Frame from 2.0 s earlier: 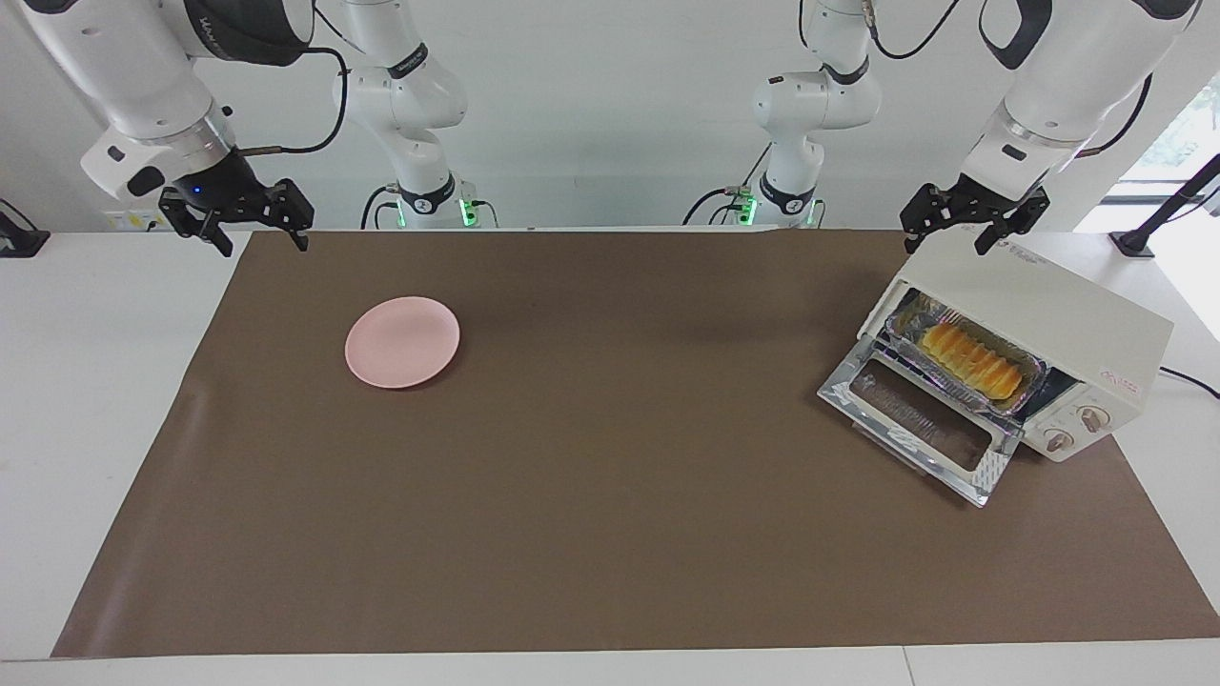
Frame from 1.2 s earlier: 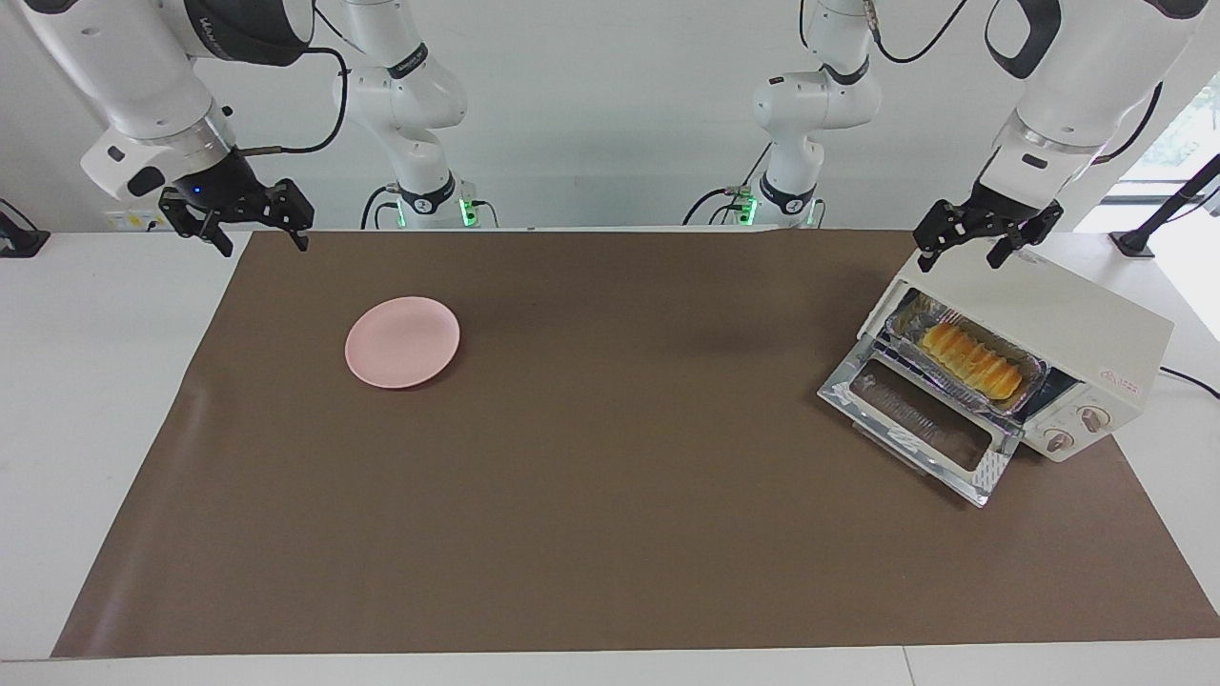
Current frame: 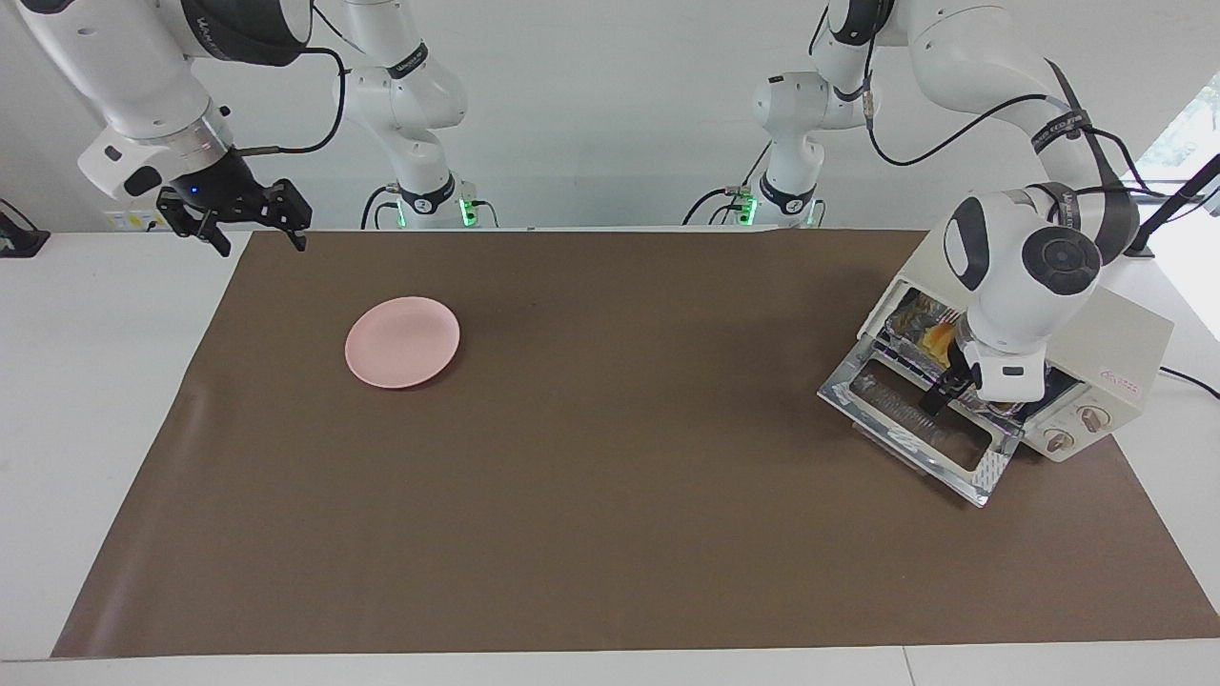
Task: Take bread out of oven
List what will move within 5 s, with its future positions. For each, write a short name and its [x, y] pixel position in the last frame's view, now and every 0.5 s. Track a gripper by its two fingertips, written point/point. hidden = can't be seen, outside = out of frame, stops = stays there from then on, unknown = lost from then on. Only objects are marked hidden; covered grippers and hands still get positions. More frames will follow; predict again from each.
foil tray: [965, 353] [965, 353] [951, 371] [827, 390] [688, 372] [654, 385] stops
yellow ridged bread: [970, 360] [970, 360] [959, 382] [826, 403] [685, 386] [655, 398] stops
robot's left gripper: [934, 410]/[972, 374] [919, 404]/[952, 371] [920, 394]/[925, 389] [798, 398]/[799, 398] [632, 368]/[633, 368] [608, 383]/[621, 383] [695, 372]/[752, 361] [876, 279]/[942, 275] [892, 232]/[957, 228] [910, 236]/[974, 230] [907, 238]/[971, 232]
robot's right gripper: [229, 250]/[299, 246] [231, 251]/[301, 246] [231, 251]/[301, 246] [231, 251]/[301, 246] [233, 248]/[303, 243] [231, 248]/[301, 243] [232, 248]/[302, 243] [298, 271]/[365, 268] [436, 335]/[496, 339] [543, 377]/[597, 387] [570, 398]/[622, 410]

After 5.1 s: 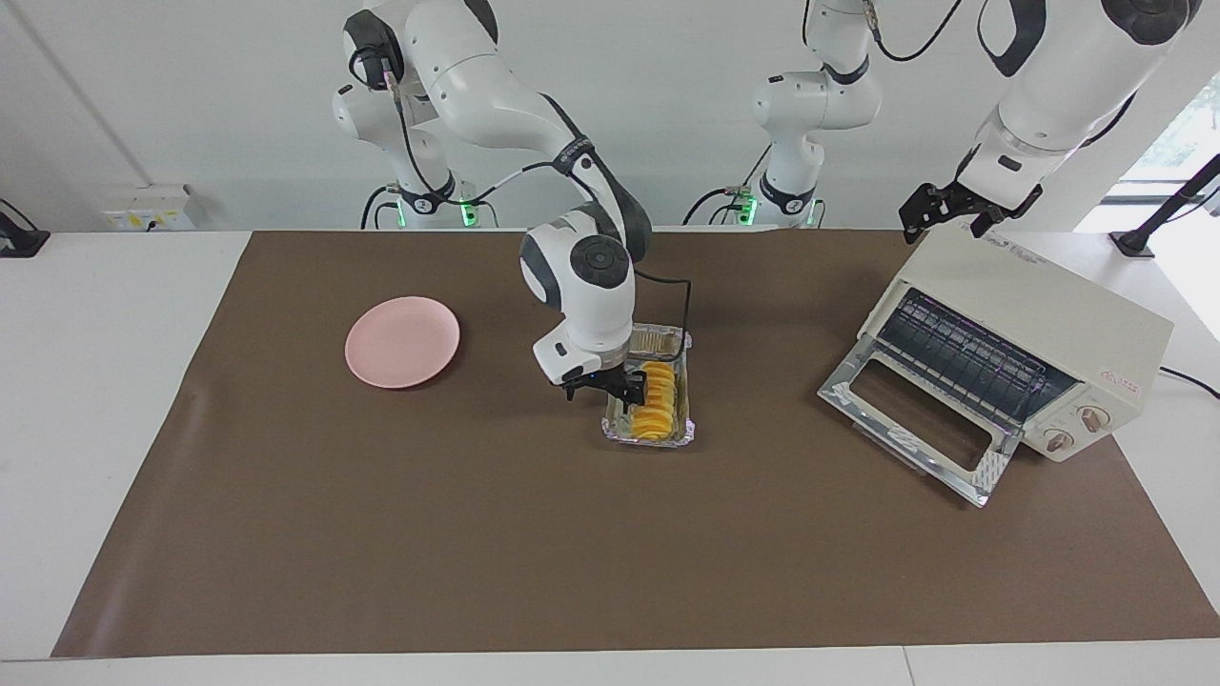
foil tray: [648, 385] [646, 385] [637, 389] [588, 409] [481, 446] [423, 477] [414, 489] [404, 499] stops
yellow ridged bread: [654, 398] [652, 399] [641, 404] [591, 425] [487, 463] [433, 494] [426, 506] [417, 515] stops
robot's right gripper: [572, 398]/[623, 410] [584, 405]/[613, 412] [603, 410]/[604, 410] [546, 428]/[547, 428] [425, 471]/[426, 471] [375, 508]/[376, 508] [350, 523]/[351, 523] [353, 532]/[360, 532] [333, 518]/[390, 515] [344, 504]/[405, 502] [355, 494]/[418, 493]

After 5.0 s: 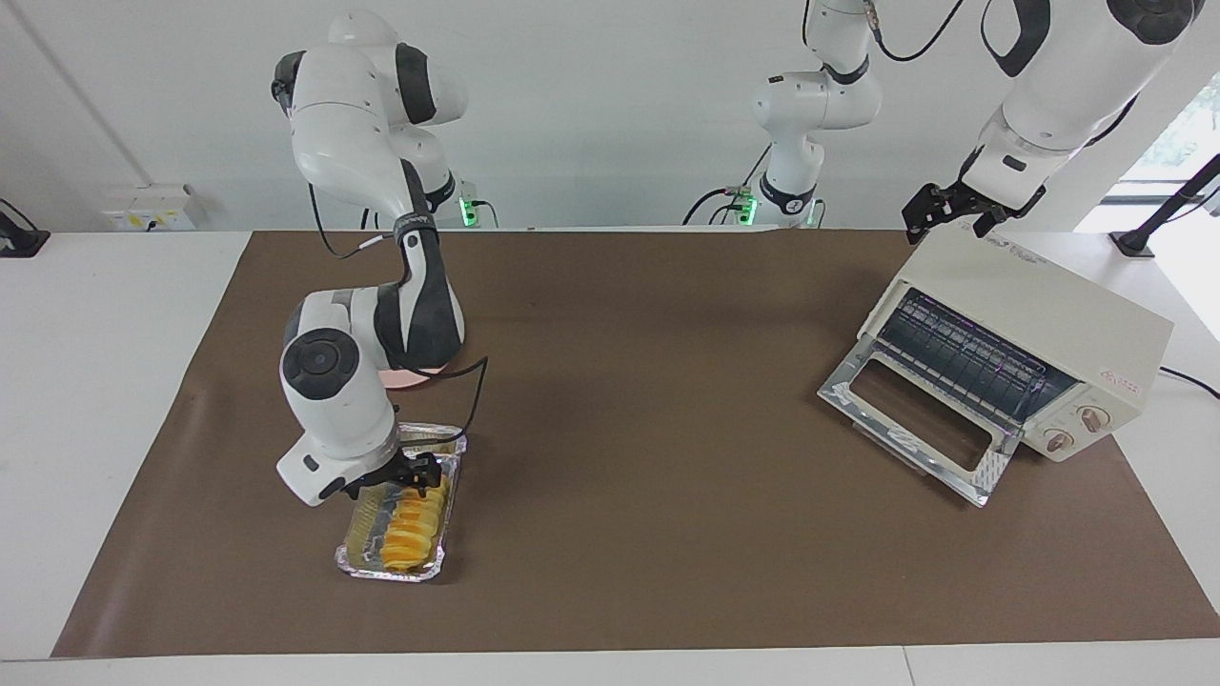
yellow ridged bread: [416, 516] [416, 516] [416, 516] [416, 516] [412, 516] [407, 505] [388, 443] [390, 370] [405, 349] [413, 352] [415, 349]
robot's right gripper: [357, 494]/[419, 493] [376, 504]/[438, 503] [372, 508]/[434, 507] [380, 517]/[440, 518] [401, 521]/[420, 521] [404, 510]/[410, 510] [383, 451]/[390, 452] [385, 361]/[392, 361] [404, 351]/[410, 351] [411, 358]/[417, 358] [401, 355]/[428, 356]

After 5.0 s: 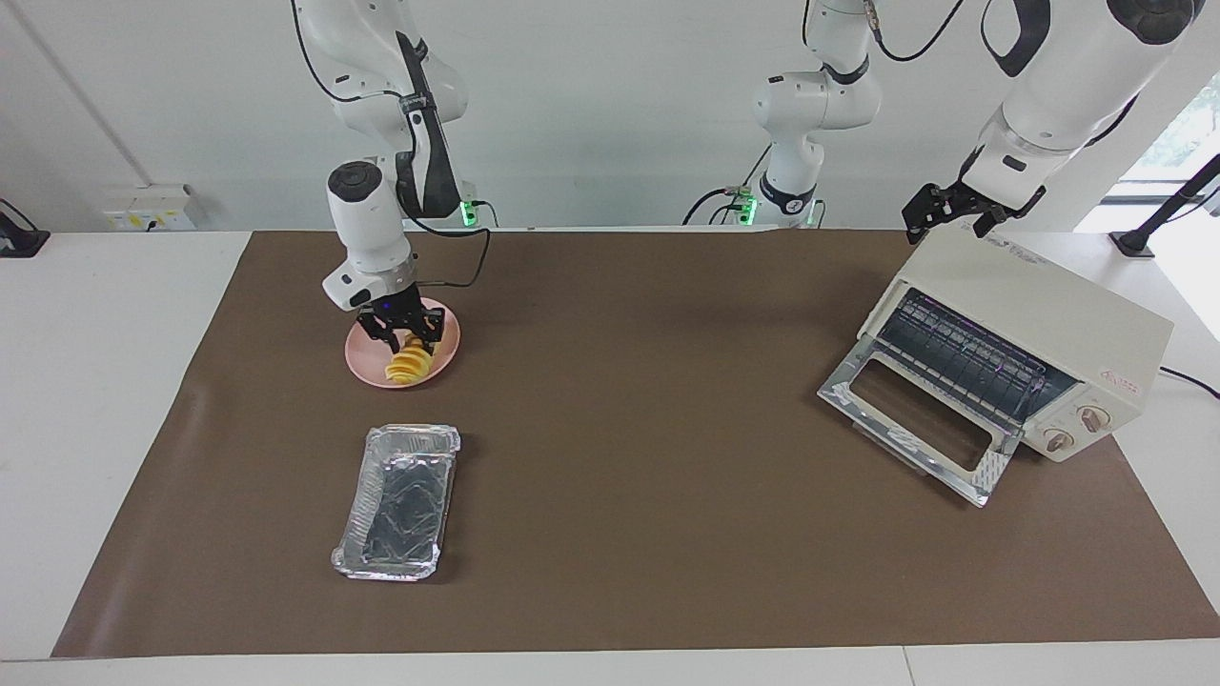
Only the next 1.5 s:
robot's right gripper: [401, 354]/[428, 355] [366, 327]/[421, 330] [282, 316]/[349, 312] [217, 240]/[289, 236]

